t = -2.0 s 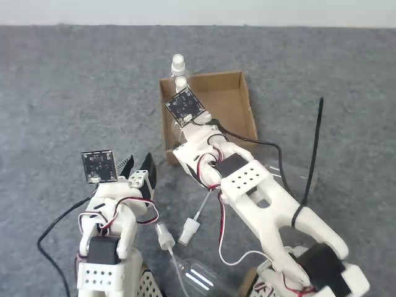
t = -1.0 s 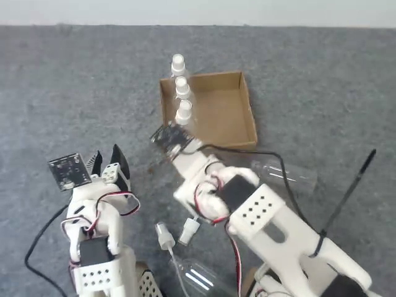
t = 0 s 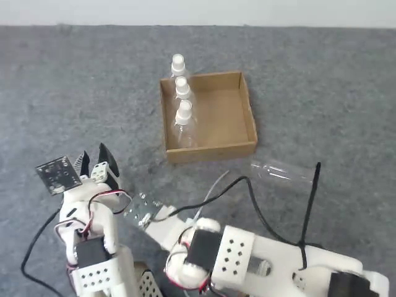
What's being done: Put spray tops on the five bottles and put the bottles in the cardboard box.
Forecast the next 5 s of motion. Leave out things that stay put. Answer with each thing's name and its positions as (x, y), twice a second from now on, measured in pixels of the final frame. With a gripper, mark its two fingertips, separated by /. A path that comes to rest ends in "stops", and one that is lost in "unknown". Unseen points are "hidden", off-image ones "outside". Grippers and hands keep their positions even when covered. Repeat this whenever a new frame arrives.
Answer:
clear plastic bottle: hidden hidden hidden hidden (215, 260) hidden hidden hidden hidden hidden (218, 217)
white spray top with straight tube: (197, 216) (197, 216) (197, 216) (197, 216) (197, 216) (197, 216) (197, 216) (197, 216) (192, 212) (187, 207) (186, 207)
left gripper: (85, 150)/(101, 143) (74, 150)/(91, 142) (66, 150)/(83, 141) stops
right gripper: (179, 274)/(194, 249) (184, 280)/(198, 255) (188, 282)/(203, 257) (192, 266)/(212, 244) (195, 251)/(218, 231) (198, 238)/(220, 219) (200, 226)/(223, 207) (200, 225)/(223, 206) (199, 224)/(223, 207) stops

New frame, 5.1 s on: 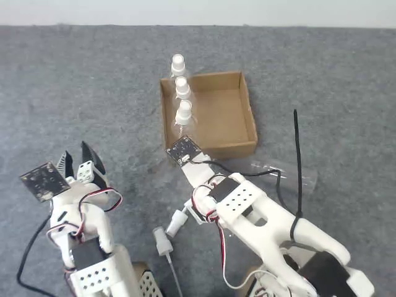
clear plastic bottle: (218, 217) (206, 198) (201, 171) (211, 156) (226, 148) (240, 140) (243, 137) (246, 136) stops
left gripper: (66, 150)/(83, 141) (66, 150)/(83, 141) (69, 153)/(85, 144) (87, 161)/(103, 155) (113, 172)/(130, 169) (140, 182)/(157, 183) (144, 183)/(162, 185) (139, 180)/(157, 181) (135, 180)/(152, 182) (139, 188)/(154, 194) (146, 203)/(154, 219)
right gripper: (199, 221)/(224, 204) (188, 204)/(214, 186) (184, 180)/(212, 164) (195, 164)/(224, 150) (208, 152)/(238, 139) (221, 139)/(252, 129) (224, 136)/(256, 127) (227, 134)/(259, 126) (230, 132)/(262, 124) stops

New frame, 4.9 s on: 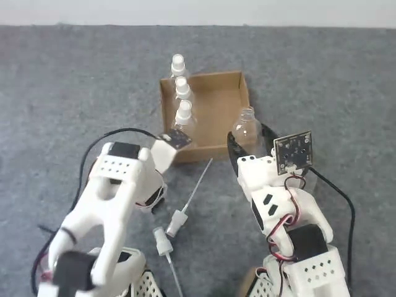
white spray top with curved tube: (168, 255) (168, 255) (168, 255) (167, 254) (162, 245) (153, 222) (152, 218) (152, 218) (152, 219) (153, 221) (156, 227)
left gripper: (145, 199)/(154, 213) (151, 220)/(154, 237) (159, 231)/(161, 248) (163, 238)/(165, 253) (150, 231)/(158, 240) (134, 204)/(148, 207) (126, 197)/(144, 191) (125, 199)/(144, 193) (124, 202)/(143, 195) (126, 205)/(147, 197) (128, 210)/(152, 198)

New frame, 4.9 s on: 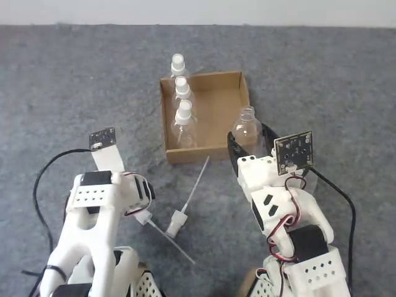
white spray top with curved tube: (156, 227) (155, 226) (155, 233) (156, 239) (156, 239) (155, 240) (154, 240) (154, 238) (153, 230) (152, 223) (147, 213)
left gripper: (130, 210)/(154, 199) (119, 207)/(142, 196) (135, 206)/(161, 199) (147, 205)/(174, 202) (144, 205)/(170, 203) (139, 207)/(160, 207) (138, 206)/(158, 209) (137, 200)/(154, 208) (135, 203)/(150, 211) (133, 205)/(146, 214) (129, 196)/(144, 200)

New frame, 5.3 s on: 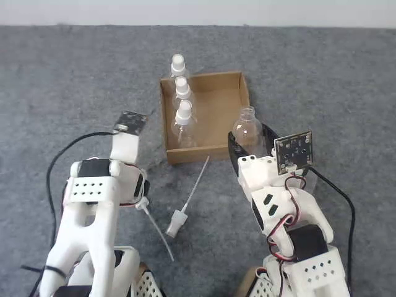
clear plastic bottle: (249, 134) (249, 134) (249, 134) (249, 134) (249, 134) (249, 134) (247, 136) (243, 138) (238, 141) (232, 145) (225, 150)
white spray top with curved tube: (147, 213) (147, 213) (147, 213) (144, 219) (140, 219) (136, 214) (133, 196) (129, 170) (122, 149) (114, 127) (110, 124)
left gripper: (128, 193)/(147, 192) (124, 199)/(143, 192) (130, 199)/(146, 194) (132, 201)/(145, 198) (131, 196)/(145, 194) (127, 191)/(141, 189) (121, 173)/(134, 170) (113, 145)/(128, 142) (98, 124)/(113, 119) (79, 108)/(93, 100) (67, 107)/(83, 100)
right gripper: (230, 132)/(261, 123) (230, 132)/(261, 123) (230, 132)/(261, 123) (230, 132)/(261, 123) (230, 132)/(261, 123) (230, 132)/(261, 123) (228, 133)/(259, 124) (224, 136)/(256, 126) (218, 139)/(249, 129) (213, 144)/(243, 132) (207, 150)/(235, 136)

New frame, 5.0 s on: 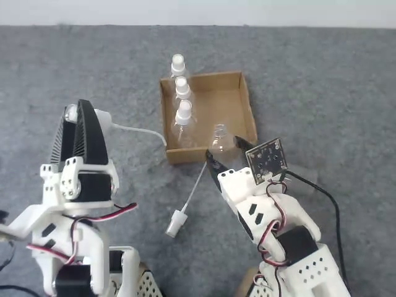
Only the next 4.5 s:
clear plastic bottle: (225, 150) (208, 162) (198, 169) (196, 167) (191, 172) (186, 180) (186, 180) (187, 180) (191, 178) (196, 174)
white spray top with curved tube: (110, 124) (114, 126) (125, 128) (139, 134) (143, 139) (151, 146) (164, 157) (170, 162) (178, 164) (187, 163)
left gripper: (67, 107)/(83, 100) (71, 109)/(86, 101) (84, 110)/(98, 102) (103, 112)/(117, 106) (110, 117)/(123, 111) (122, 121)/(135, 116) (142, 127)/(156, 125) (150, 134)/(166, 133) (161, 141)/(179, 143) (171, 155)/(205, 161)
right gripper: (207, 150)/(235, 136) (192, 165)/(218, 148) (182, 174)/(207, 154) (180, 172)/(204, 150) (173, 175)/(196, 153) (166, 184)/(186, 159) (166, 184)/(186, 159) (167, 184)/(186, 159) (171, 182)/(190, 157) (177, 174)/(198, 149)

